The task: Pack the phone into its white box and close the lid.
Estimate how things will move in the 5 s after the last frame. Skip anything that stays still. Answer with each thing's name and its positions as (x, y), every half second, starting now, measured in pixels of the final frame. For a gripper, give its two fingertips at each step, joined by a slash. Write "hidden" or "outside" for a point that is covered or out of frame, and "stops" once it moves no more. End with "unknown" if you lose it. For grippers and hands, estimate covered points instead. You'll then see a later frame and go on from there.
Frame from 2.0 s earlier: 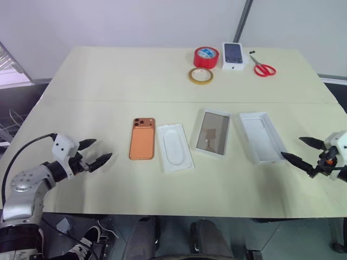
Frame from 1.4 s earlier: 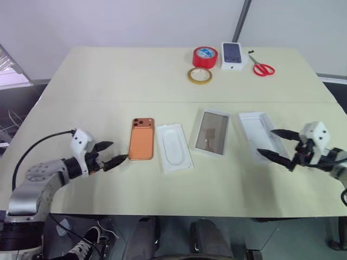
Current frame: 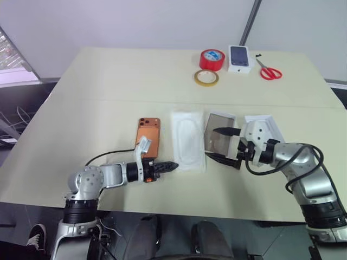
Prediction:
white molded insert tray: (188, 141) (179, 140) (171, 125) (179, 123) (190, 129) (195, 141) (195, 145) (195, 145) stops
white box base with brown interior: (219, 134) (215, 134) (216, 133) (204, 143) (196, 148) stops
white box lid with orange phone picture: (268, 140) (265, 139) (267, 139) (267, 139) (267, 139) (267, 139) (266, 139) (265, 138) stops
left gripper: (178, 165)/(177, 166) (169, 159)/(168, 161) (162, 145)/(160, 147) (169, 143)/(168, 145) (180, 150)/(178, 152) (187, 158)/(185, 160) (169, 146)/(174, 150) (152, 136)/(159, 142) (145, 136)/(147, 141) (138, 136)/(136, 139) (138, 139)/(136, 140)
right gripper: (213, 130)/(205, 153) (213, 135)/(205, 158) (207, 150)/(204, 153) (197, 158)/(195, 169) (219, 155)/(217, 172) (234, 141)/(229, 159) (209, 133)/(206, 141) (187, 132)/(187, 134) (175, 131)/(174, 133) (162, 131)/(162, 132) (155, 136)/(155, 138)

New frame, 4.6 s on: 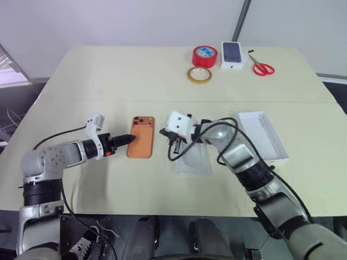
orange phone: (142, 137) (144, 136) (145, 134) (146, 132) (148, 132) (150, 131) (152, 127) (163, 123) (175, 123) (184, 129) (184, 131)
white molded insert tray: (194, 147) (195, 148) (194, 148) (194, 148) (195, 148) (194, 149) (194, 148) (188, 138) (183, 131) stops
white box base with brown interior: (194, 149) (195, 149) (194, 149) (194, 149) (195, 150) (194, 150) (194, 149) (188, 140) (183, 132) stops
left gripper: (136, 136)/(133, 139) (139, 138)/(136, 140) (148, 138)/(145, 140) (150, 136)/(148, 138) (148, 135)/(146, 137) (149, 134)/(148, 137) (151, 131)/(150, 133) (162, 127)/(160, 129) (174, 125)/(173, 127) (185, 125)/(182, 127) (178, 128)/(175, 131)
right gripper: (160, 131)/(159, 132) (155, 137)/(155, 139) (155, 138)/(155, 141) (156, 138)/(156, 140) (159, 134)/(158, 141) (171, 140)/(170, 155) (194, 168)/(195, 183) (186, 158)/(186, 169) (187, 144)/(184, 157) (202, 131)/(197, 148) (204, 130)/(200, 143)

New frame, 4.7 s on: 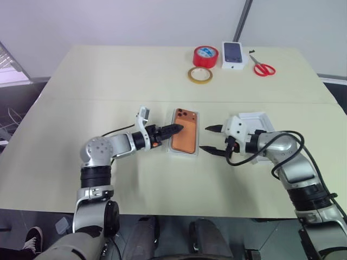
orange phone: (184, 131) (184, 131) (188, 133) (222, 141) (223, 143) (223, 143) (222, 143) (221, 142) stops
white molded insert tray: (184, 132) (184, 132) (188, 133) (222, 142) (223, 144) (223, 144) (222, 143) (221, 143) stops
white box base with brown interior: (184, 133) (184, 134) (188, 134) (222, 143) (223, 145) (223, 145) (222, 144) (221, 144) stops
white box lid with orange phone picture: (263, 137) (264, 137) (266, 138) (267, 139) (268, 139) (276, 139) (279, 138) (278, 138) (269, 134) (244, 127) (201, 120)
left gripper: (184, 127)/(181, 129) (174, 129)/(172, 131) (173, 133)/(172, 135) (207, 142)/(206, 144) (194, 138)/(193, 139) (171, 123)/(178, 130) (160, 122)/(167, 138) (161, 128)/(167, 151) (162, 130)/(168, 152) (162, 127)/(170, 148) (164, 123)/(174, 143)
right gripper: (204, 128)/(199, 147) (203, 131)/(200, 140) (203, 134)/(202, 136) (237, 142)/(237, 145) (238, 142)/(238, 144) (253, 128)/(243, 140) (264, 129)/(250, 143) (263, 143)/(253, 149) (257, 145)/(254, 145) (238, 139)/(236, 137) (201, 131)/(199, 129)

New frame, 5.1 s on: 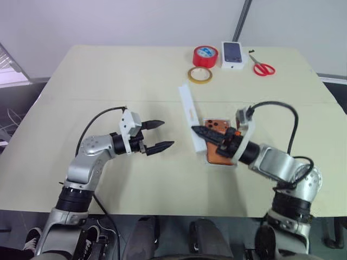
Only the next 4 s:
white box lid with orange phone picture: (192, 119) (189, 135) (208, 134) (215, 139) (218, 140) (221, 141) stops
left gripper: (165, 122)/(175, 142) (181, 135)/(181, 138) (203, 133)/(202, 135) (223, 139)/(222, 141) (215, 137)/(214, 139) (207, 136)/(207, 138) (208, 134)/(208, 135) (214, 132)/(213, 134) (220, 131)/(219, 132)
right gripper: (194, 130)/(191, 127) (189, 142)/(187, 140) (205, 135)/(203, 133) (245, 123)/(243, 121) (242, 128)/(241, 127) (239, 133)/(238, 134) (237, 136)/(236, 138) (231, 140)/(230, 142) (224, 144)/(223, 146)

